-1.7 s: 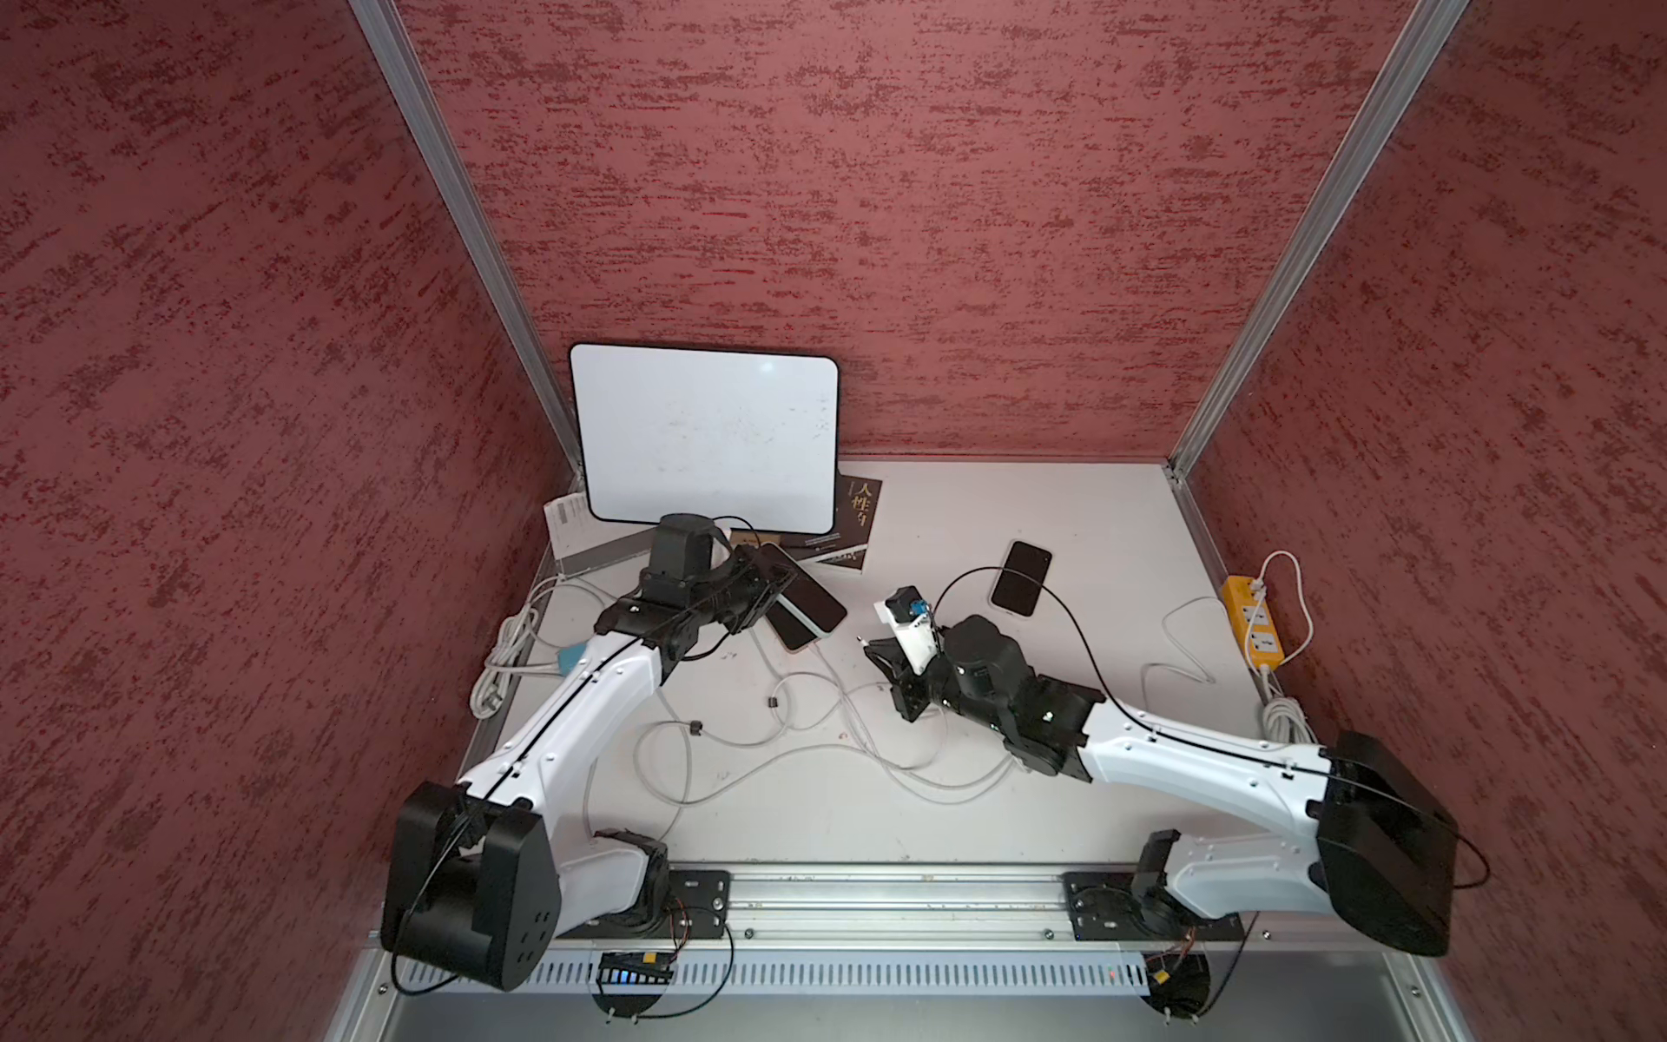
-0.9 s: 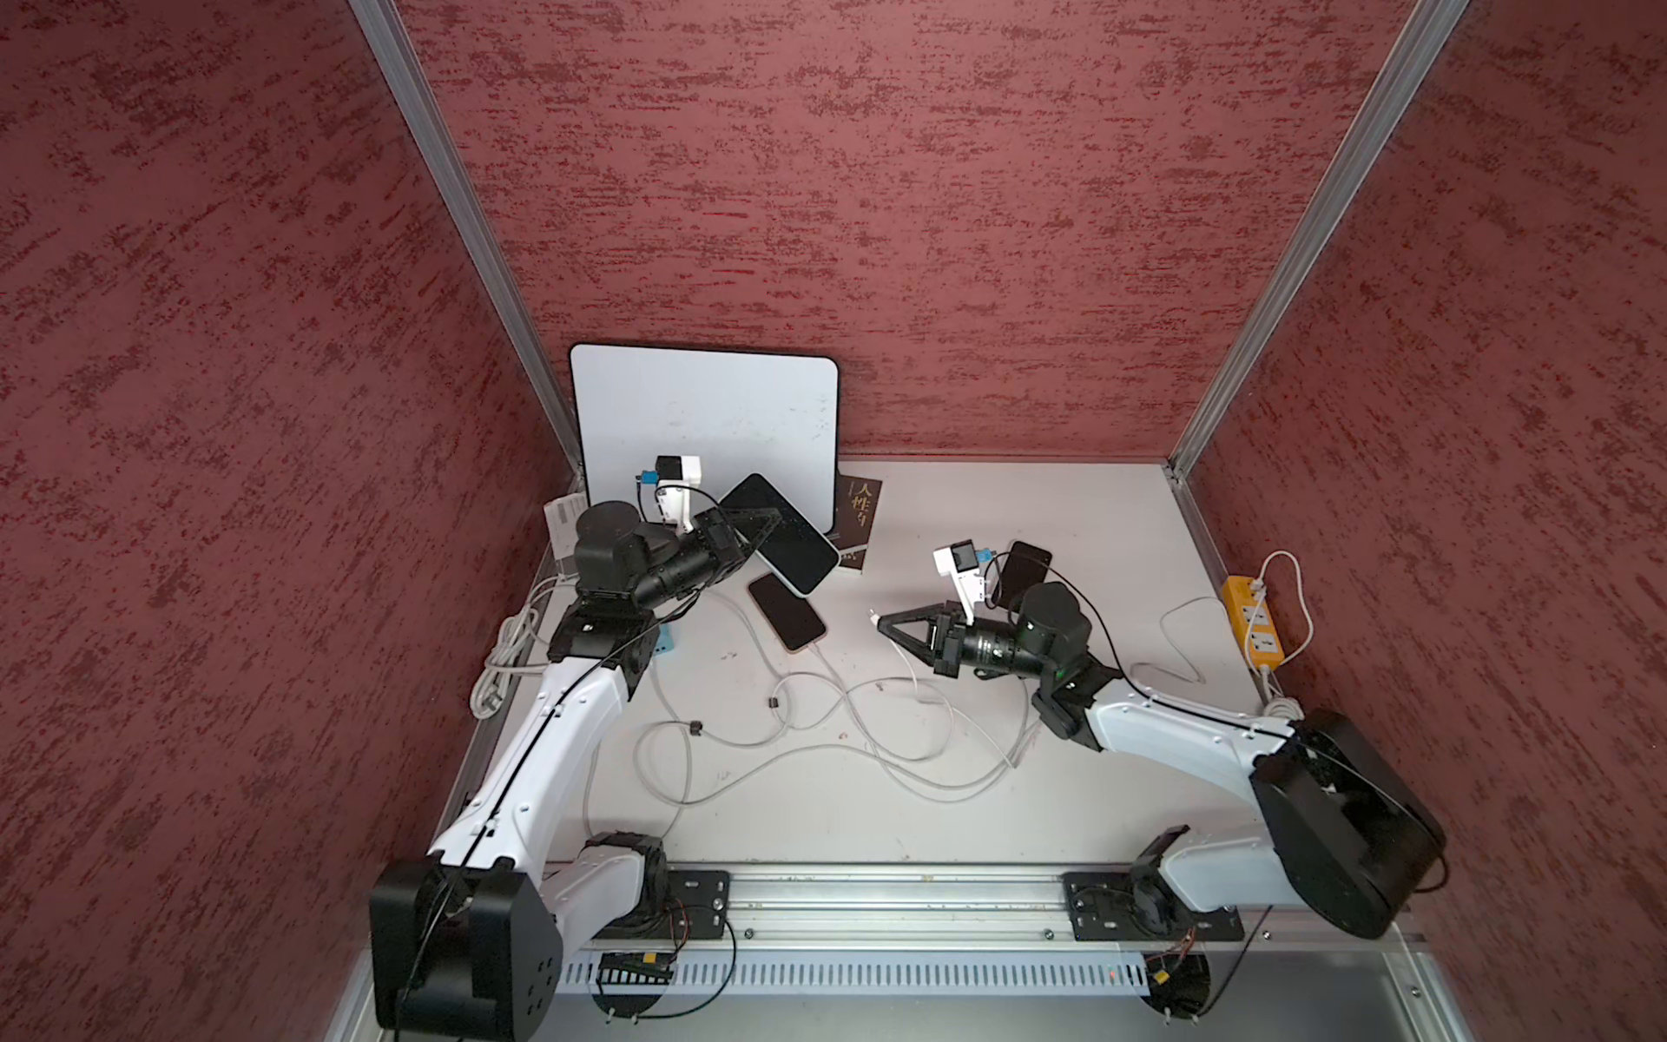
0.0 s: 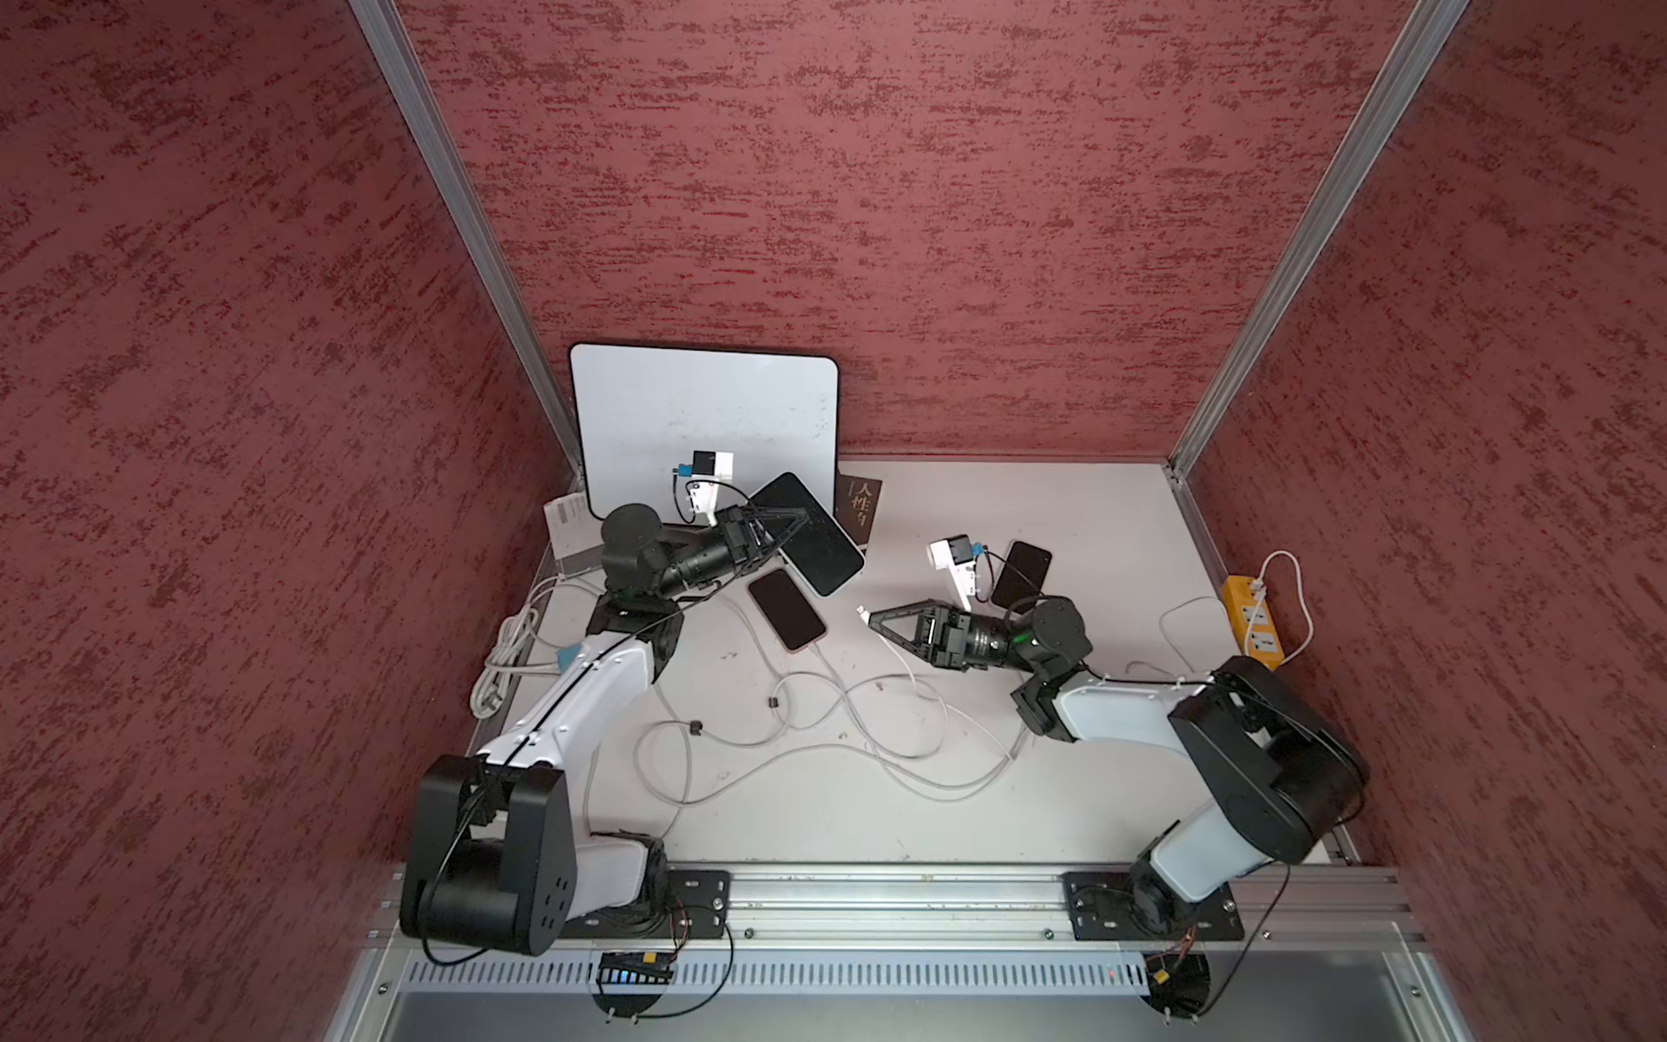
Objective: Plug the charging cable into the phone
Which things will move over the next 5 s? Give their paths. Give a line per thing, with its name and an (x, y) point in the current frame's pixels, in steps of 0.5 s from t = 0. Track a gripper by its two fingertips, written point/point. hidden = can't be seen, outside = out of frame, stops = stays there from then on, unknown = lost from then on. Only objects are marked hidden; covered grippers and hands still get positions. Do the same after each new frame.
black phone with pale blue edge: (805, 534) (818, 538) (823, 544) (822, 544) (820, 545) (824, 551) (826, 554) (826, 556) (825, 557) (826, 555) (849, 567)
robot's left gripper: (806, 516)/(806, 514) (823, 523)/(824, 521) (823, 523)/(824, 521) (821, 525)/(821, 523) (820, 527)/(820, 525) (826, 533)/(826, 532) (826, 536)/(826, 535) (828, 537)/(828, 536) stops
robot's right gripper: (871, 617)/(870, 616) (869, 616)/(869, 615) (871, 614)/(870, 613) (873, 613)/(872, 612) (874, 614)/(873, 613) (874, 614)/(873, 613) (874, 614)/(873, 613) (873, 614)/(871, 613) (871, 613)/(870, 613) (868, 611)/(866, 610) (904, 634)/(904, 635)

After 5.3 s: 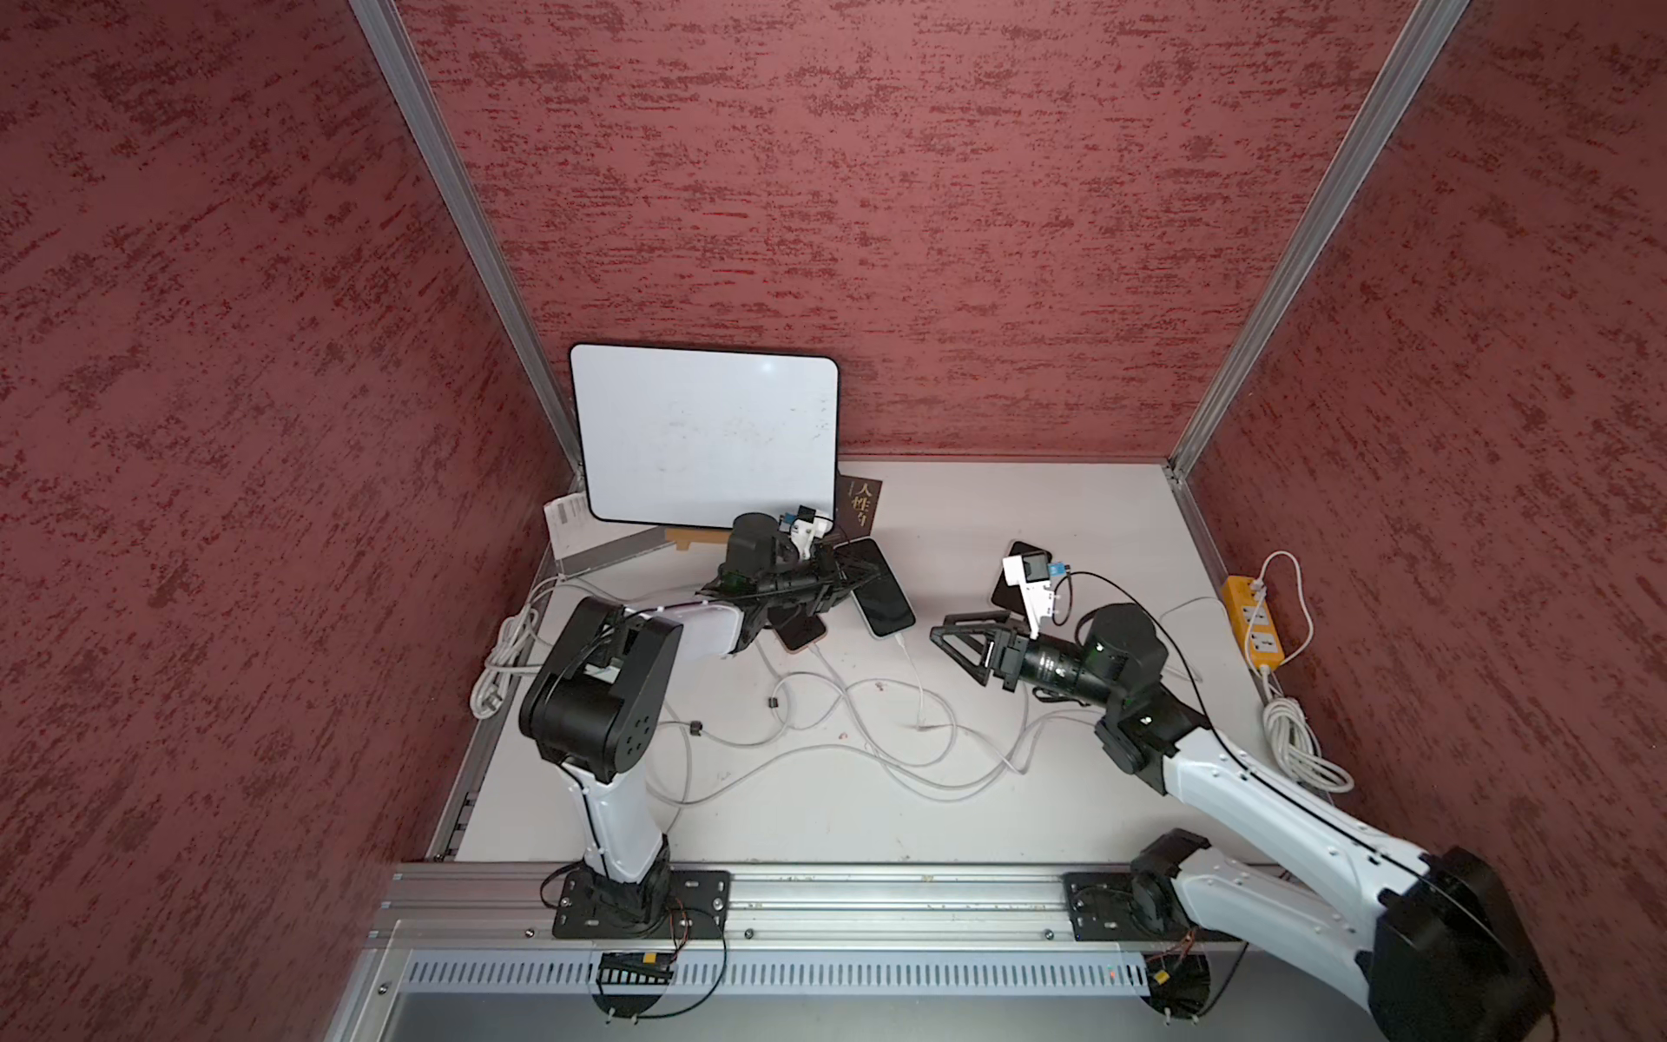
black phone with pale blue edge: (875, 586) (885, 614) (887, 626) stops
phone in pale pink case: (1021, 576) (1021, 576) (1021, 576) (1021, 576) (1021, 576) (1021, 576) (1011, 576) (952, 584) (924, 596) stops
robot's left gripper: (876, 573)/(877, 570) (888, 602)/(891, 598) (876, 621)/(902, 596) (841, 607)/(894, 586) (813, 618)/(870, 601) (802, 629)/(859, 612) (809, 634)/(857, 618) (851, 625)/(885, 615) (881, 616)/(911, 608) (894, 618)/(915, 612) (910, 617)/(916, 615)
robot's right gripper: (931, 631)/(944, 620) (941, 645)/(973, 640) (953, 613)/(1007, 622) (984, 586)/(1043, 604) (996, 573)/(1052, 592) (1001, 568)/(1053, 586) (998, 568)/(1041, 583) (914, 572)/(956, 582) (898, 590)/(937, 603) stops

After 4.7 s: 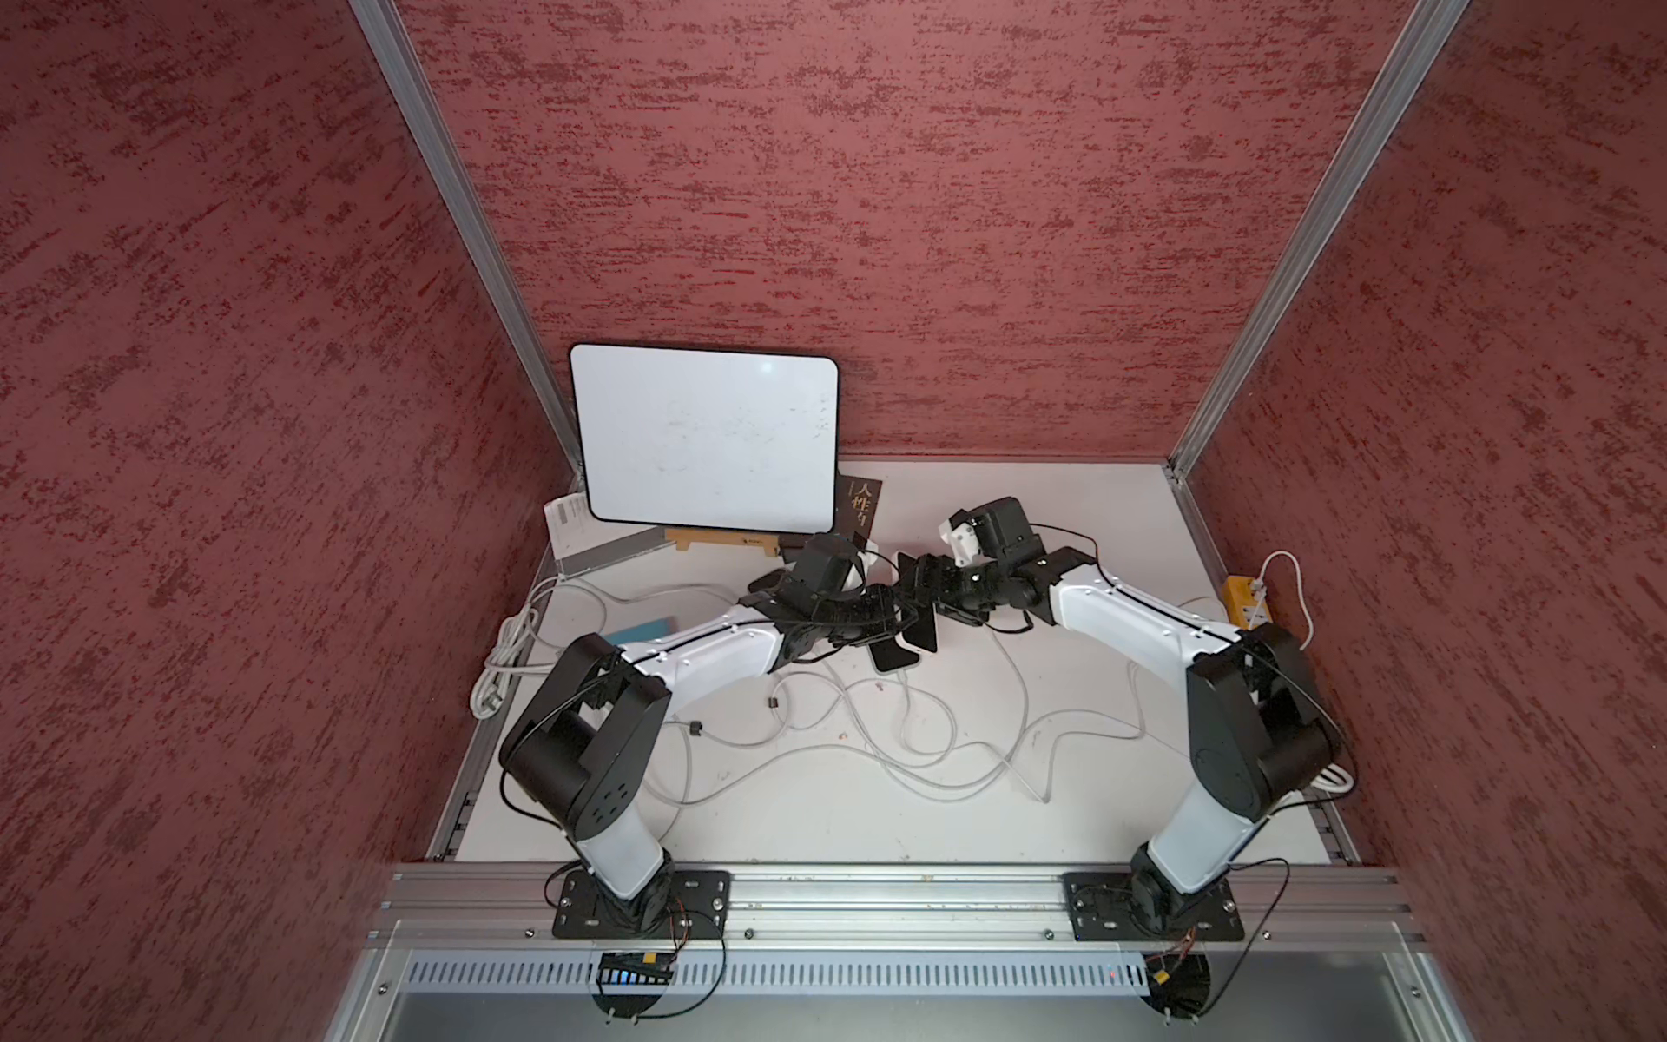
phone in pale pink case: (917, 602) (919, 600) (851, 582) (793, 583) (780, 590) (779, 591) (777, 589) (770, 578) (779, 553) stops
white charging cable: (943, 753) (943, 753) (943, 753) (943, 753) (943, 753) (943, 753) (941, 753) (929, 749) (905, 753) (878, 754) (863, 753)
robot's left gripper: (899, 620)/(916, 615) (913, 616)/(919, 614) (837, 610)/(843, 607) (783, 596)/(788, 593) (777, 608)/(781, 605) (777, 609)/(781, 605) (777, 609)/(782, 606) (771, 597)/(776, 593) (783, 570)/(788, 566) stops
robot's right gripper: (892, 592)/(927, 606) (897, 591)/(933, 605) (938, 577)/(988, 578) (971, 634)/(1002, 628) (981, 633)/(1006, 628) (981, 636)/(995, 634) (985, 635)/(989, 634) (943, 601)/(947, 600) (878, 654)/(880, 650) (839, 649)/(842, 646) (830, 636)/(833, 633)

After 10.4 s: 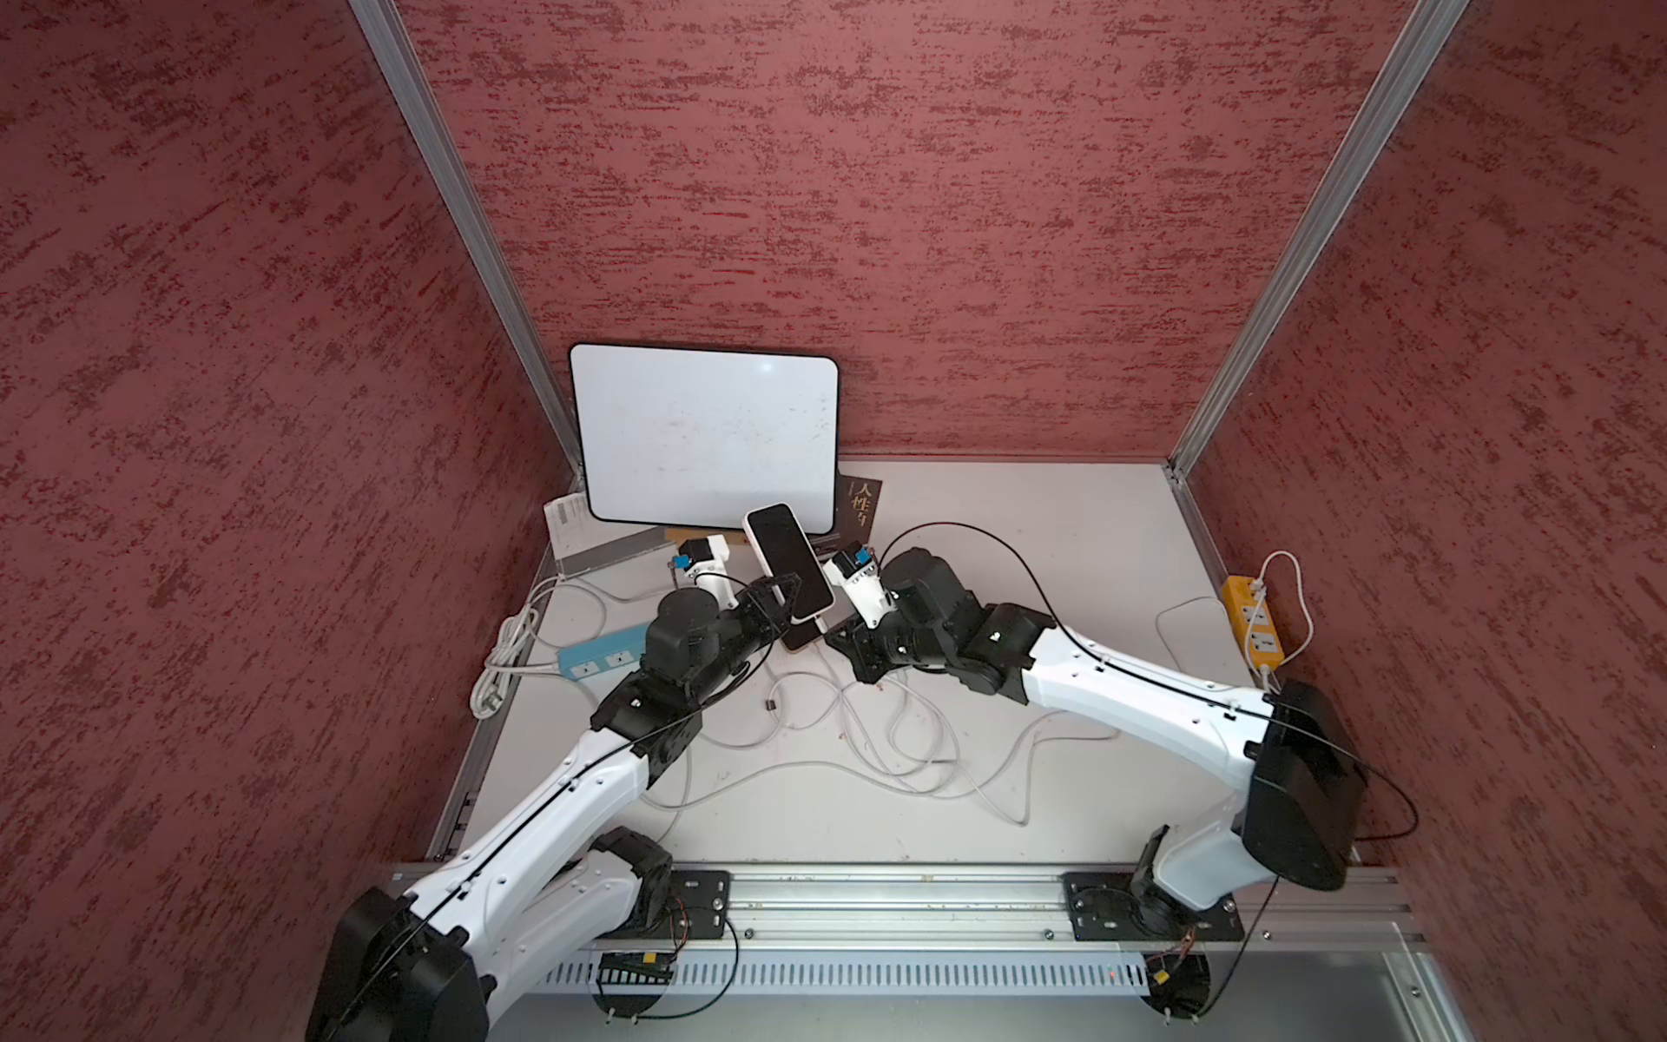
phone in pale pink case: (789, 563) (787, 560) (787, 557) (789, 557) (789, 557) (787, 553) (787, 553) (809, 562) (842, 565) (854, 564) (876, 558)
robot's left gripper: (794, 581)/(799, 578) (793, 579)/(797, 576) (792, 578)/(797, 575) (794, 578)/(799, 576) (796, 577)/(801, 574) (794, 573)/(799, 570) (792, 573)/(798, 570) (811, 580)/(816, 578) (842, 588)/(846, 588) (853, 588)/(856, 589) (839, 583)/(865, 586)
robot's right gripper: (828, 636)/(831, 634) (825, 633)/(828, 630) (825, 631)/(828, 628) (824, 630)/(828, 628) (826, 628)/(829, 626) (824, 621)/(828, 620) (817, 613)/(831, 605) (862, 579)/(896, 563) (856, 596)/(872, 584) (864, 593)/(866, 589) (872, 583)/(874, 581)

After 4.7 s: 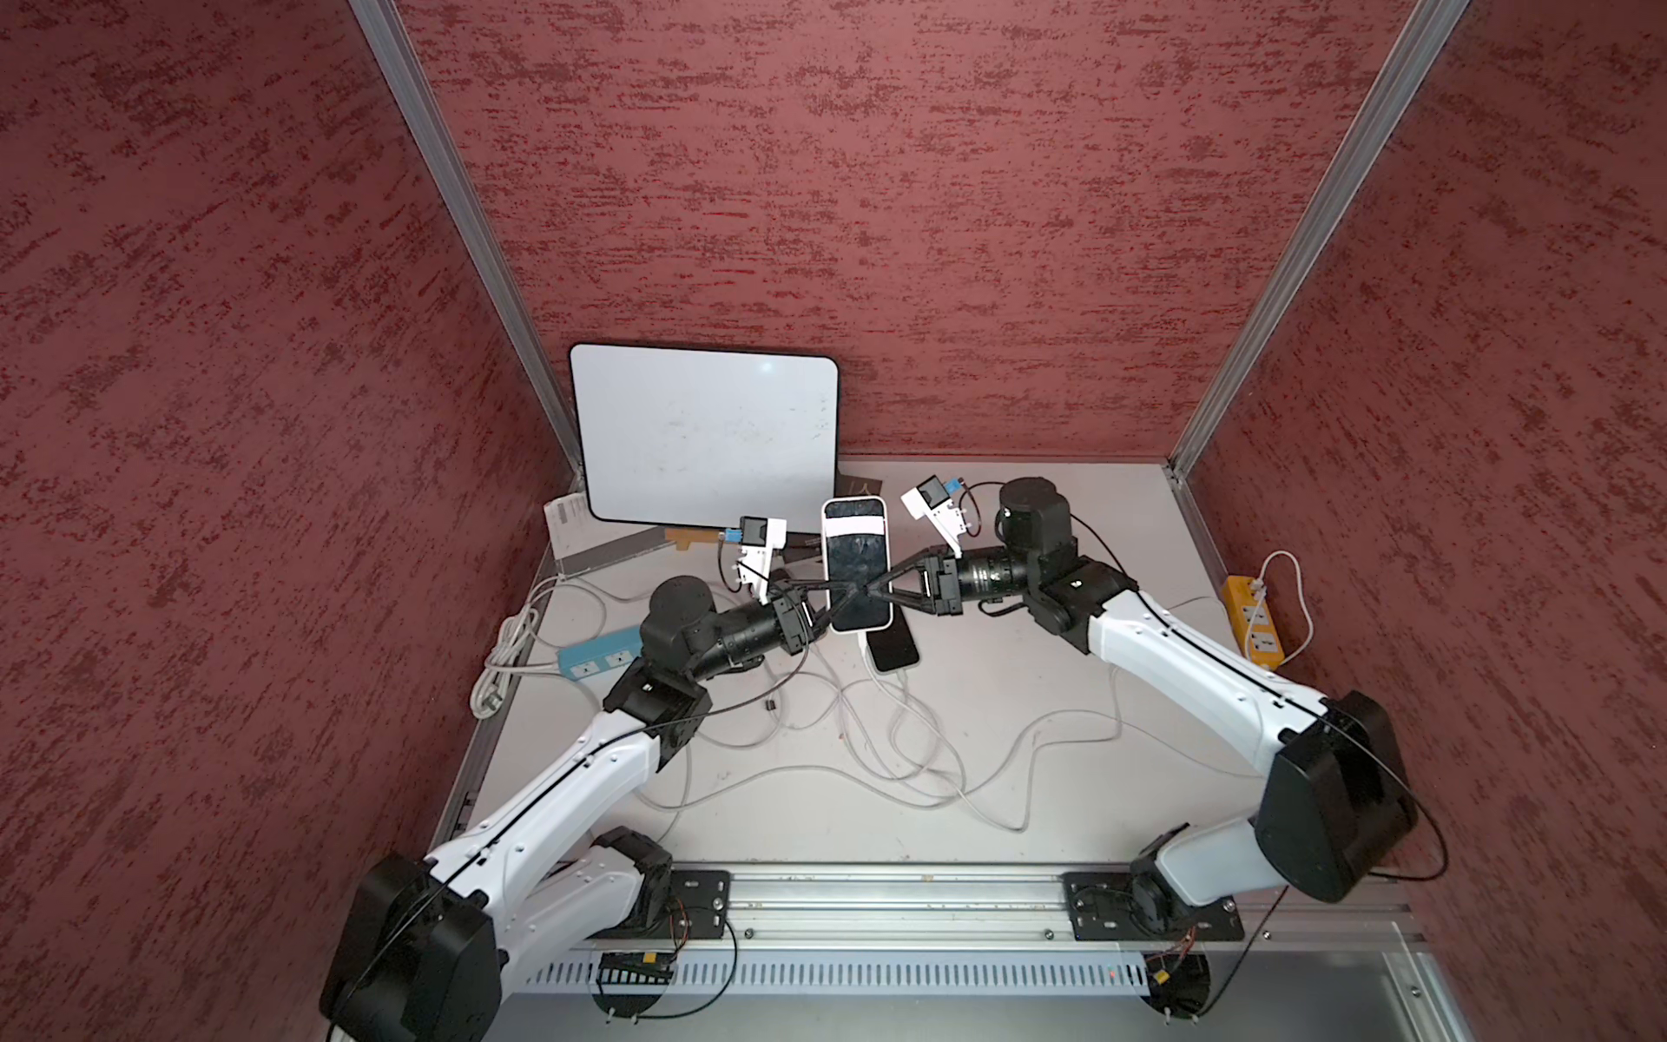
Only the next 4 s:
phone in pale pink case: (857, 563) (885, 556) (925, 567) (964, 589) stops
white charging cable: (880, 755) (893, 759) (908, 764) (922, 771) stops
robot's left gripper: (854, 586)/(857, 587) (827, 581)/(861, 580) (732, 627)/(785, 596) (673, 651)/(733, 617) (632, 622)/(699, 599) (619, 597)/(683, 579) (644, 584)/(706, 577) stops
robot's right gripper: (866, 591)/(868, 587) (883, 571)/(885, 570) (953, 584)/(958, 586) (966, 588)/(988, 599) (1033, 554)/(1084, 571) (1083, 600)/(1140, 612) (1074, 569)/(1129, 575) (1065, 578)/(1128, 581) (1061, 581)/(1123, 583)

